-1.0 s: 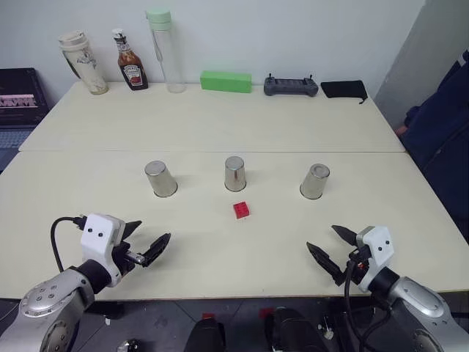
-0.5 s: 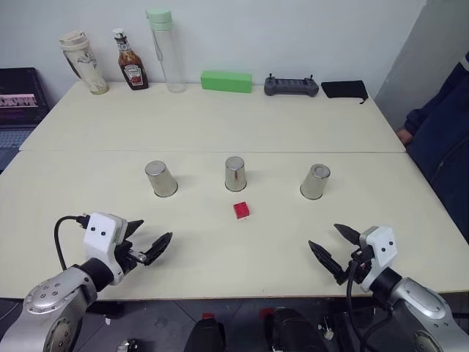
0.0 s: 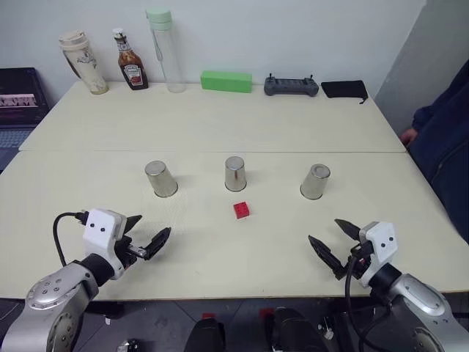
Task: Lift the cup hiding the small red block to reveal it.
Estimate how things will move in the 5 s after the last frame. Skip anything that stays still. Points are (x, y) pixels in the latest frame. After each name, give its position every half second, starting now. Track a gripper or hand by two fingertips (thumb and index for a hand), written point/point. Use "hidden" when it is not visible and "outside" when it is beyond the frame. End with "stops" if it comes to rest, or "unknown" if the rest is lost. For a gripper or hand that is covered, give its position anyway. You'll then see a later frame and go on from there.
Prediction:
steel cup: (235, 174) (235, 174) (236, 186) (238, 203) hidden hidden (171, 180) (173, 180) stops
steel cup: (161, 179) (161, 179) (161, 179) (165, 181) (175, 185) (185, 190) (232, 180) (244, 177) stops
left gripper: (142, 216)/(171, 227) (146, 216)/(174, 229) (150, 218)/(177, 231) (151, 217)/(178, 231) (151, 216)/(178, 231) (152, 216)/(179, 230) (152, 216)/(178, 231) (146, 216)/(173, 230) (132, 205)/(162, 217) (149, 188)/(179, 198) (163, 176)/(189, 183)
right gripper: (335, 219)/(309, 235) (334, 216)/(307, 233) (333, 218)/(307, 234) (332, 218)/(306, 234) (332, 218)/(306, 235) (331, 218)/(305, 235) (332, 220)/(305, 237) (331, 221)/(305, 237) (315, 218)/(293, 243) (315, 217)/(293, 243) (324, 217)/(300, 241)
hand on the left: (407, 146)/(402, 140) (353, 153)/(335, 145) (262, 178)/(230, 173) (251, 206)/(223, 208) outside outside (183, 194)/(158, 187) (290, 144)/(270, 136) outside outside outside
hand on the right: outside outside outside outside outside (198, 196)/(181, 200) (242, 188)/(227, 193) (255, 133)/(236, 126) outside outside outside

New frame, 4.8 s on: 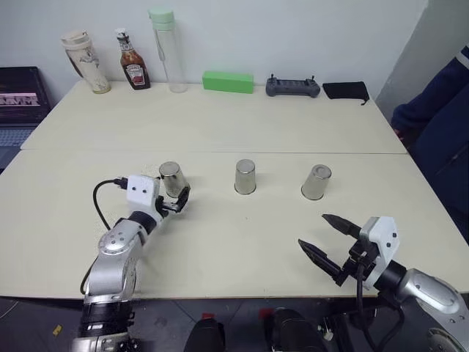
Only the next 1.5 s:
steel cup: (174, 180) (177, 179) (161, 181) (147, 184)
left gripper: (160, 177)/(189, 187) (166, 175)/(190, 177) (149, 176)/(173, 178) (133, 177)/(163, 180)

